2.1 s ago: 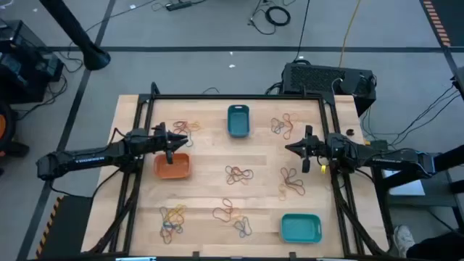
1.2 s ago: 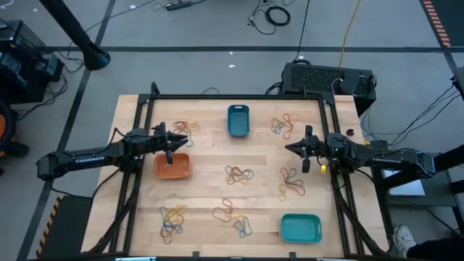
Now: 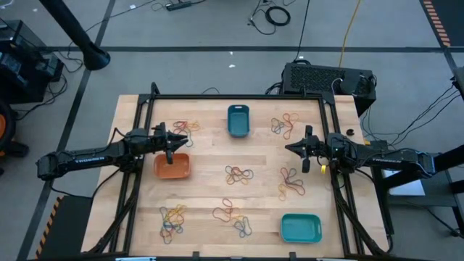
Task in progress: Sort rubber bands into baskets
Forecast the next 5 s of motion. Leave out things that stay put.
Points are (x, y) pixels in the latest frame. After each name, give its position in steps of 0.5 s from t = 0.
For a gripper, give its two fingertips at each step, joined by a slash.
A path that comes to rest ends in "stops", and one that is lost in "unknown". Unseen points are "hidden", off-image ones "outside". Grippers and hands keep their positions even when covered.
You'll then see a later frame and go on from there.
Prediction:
robot's left gripper: (187, 138)/(188, 141) (187, 138)/(188, 141) (187, 138)/(188, 141) (187, 138)/(188, 141) (187, 135)/(188, 137) (192, 137)/(192, 140) (201, 146)/(202, 150) (207, 164)/(207, 169) (209, 166)/(209, 171) (214, 159)/(214, 164) (215, 160)/(215, 165)
robot's right gripper: (285, 147)/(285, 147) (285, 147)/(285, 147) (285, 147)/(285, 147) (285, 147)/(285, 147) (285, 147)/(285, 147) (283, 144)/(283, 143) (268, 151)/(269, 146) (244, 166)/(244, 161) (234, 168)/(234, 162) stops

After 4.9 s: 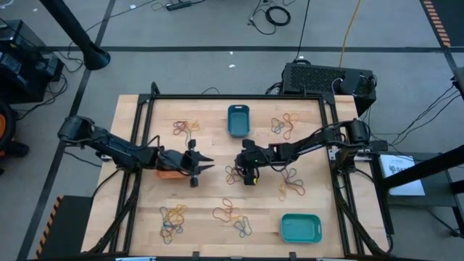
red rubber band: (237, 173) (237, 173) (237, 173) (236, 170) (239, 166) (244, 172) (245, 173) (245, 173) (244, 171) (243, 168) (242, 165)
yellow rubber band: (241, 178) (241, 178) hidden hidden (238, 169) (246, 175) stops
robot's left gripper: (214, 160)/(214, 165) (214, 160)/(215, 165) (214, 160)/(214, 164) (213, 157)/(214, 161) (212, 146)/(213, 150) stops
robot's right gripper: (235, 168)/(235, 161) (236, 169)/(236, 161) (236, 170)/(236, 165) (234, 162)/(234, 162) (236, 157)/(236, 157) (242, 169)/(242, 165) (253, 171)/(252, 164) (253, 170)/(254, 163) (252, 168)/(252, 166) (248, 159)/(248, 159) (245, 156)/(245, 156)

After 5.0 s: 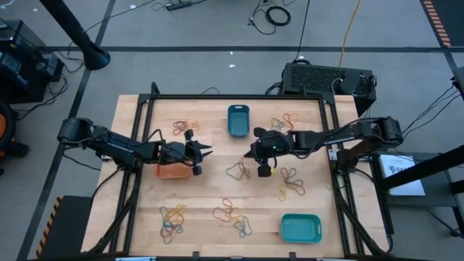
red rubber band: (242, 165) (240, 155) (240, 138) (240, 124) (239, 122) (239, 125) stops
robot's left gripper: (211, 147)/(212, 151) (211, 147)/(212, 152) (211, 147)/(212, 151) (211, 147)/(212, 151) (211, 147)/(212, 151) (211, 147)/(212, 151) (211, 147)/(212, 152) (214, 147)/(215, 151) (215, 156)/(216, 160) (217, 155)/(218, 159) (216, 146)/(218, 150)
robot's right gripper: (245, 156)/(245, 156) (242, 147)/(242, 146) (242, 132)/(242, 132) (243, 112)/(243, 112) (243, 111)/(243, 111) (242, 113)/(244, 109) (261, 121)/(264, 115) (275, 132)/(279, 127) (282, 136)/(286, 131) stops

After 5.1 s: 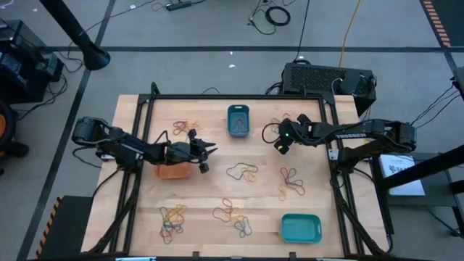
red rubber band: (287, 126) (287, 126) (287, 126) (287, 126) (286, 126) (286, 125) (266, 116) (238, 121) (239, 124) stops
robot's left gripper: (216, 144)/(217, 148) (212, 136)/(214, 140) (209, 132)/(211, 135) (214, 135)/(215, 139) (213, 135)/(215, 139) (210, 136)/(211, 139) (206, 134)/(207, 138) (203, 134)/(205, 138) (201, 138)/(202, 141) (205, 142)/(206, 146) (207, 148)/(208, 153)
robot's right gripper: (283, 134)/(287, 129) (279, 128)/(284, 124) (281, 125)/(286, 121) (287, 123)/(293, 122) (287, 124)/(292, 122) (288, 116)/(288, 116) (266, 107)/(266, 107) (243, 112)/(243, 112) (237, 118)/(237, 118) (239, 120)/(241, 117) (226, 153)/(227, 147)

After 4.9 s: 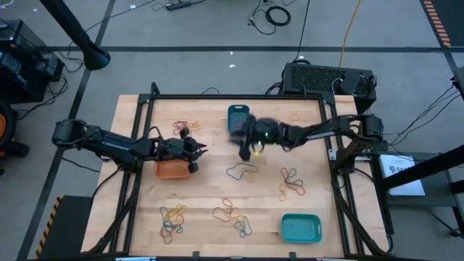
red rubber band: (223, 210) (223, 210) (223, 210) hidden hidden hidden hidden hidden (236, 169) hidden hidden
robot's left gripper: (207, 147)/(208, 151) (211, 157)/(211, 161) (208, 172)/(208, 177) (207, 164)/(208, 169) stops
robot's right gripper: (228, 141)/(230, 136) (228, 201)/(226, 194) (208, 221)/(206, 214) (210, 212)/(209, 206) (220, 207)/(220, 200) (221, 211)/(222, 204) (222, 208)/(222, 208) (220, 190)/(220, 189) (241, 157)/(241, 157) (247, 122)/(247, 122) (241, 101)/(241, 101)

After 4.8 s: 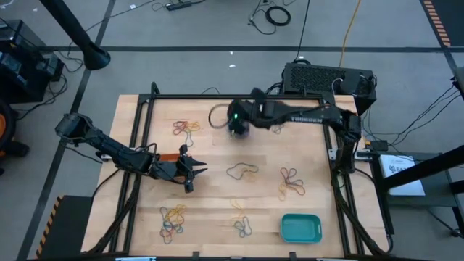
robot's right gripper: (242, 108)/(242, 108) (239, 106)/(239, 106) (238, 121)/(238, 121) (240, 121)/(242, 118) (260, 149)/(261, 146) (278, 183)/(278, 179) (280, 169)/(282, 166) (285, 168)/(288, 166) (284, 169)/(287, 167) (286, 174)/(289, 172) (282, 170)/(282, 170)

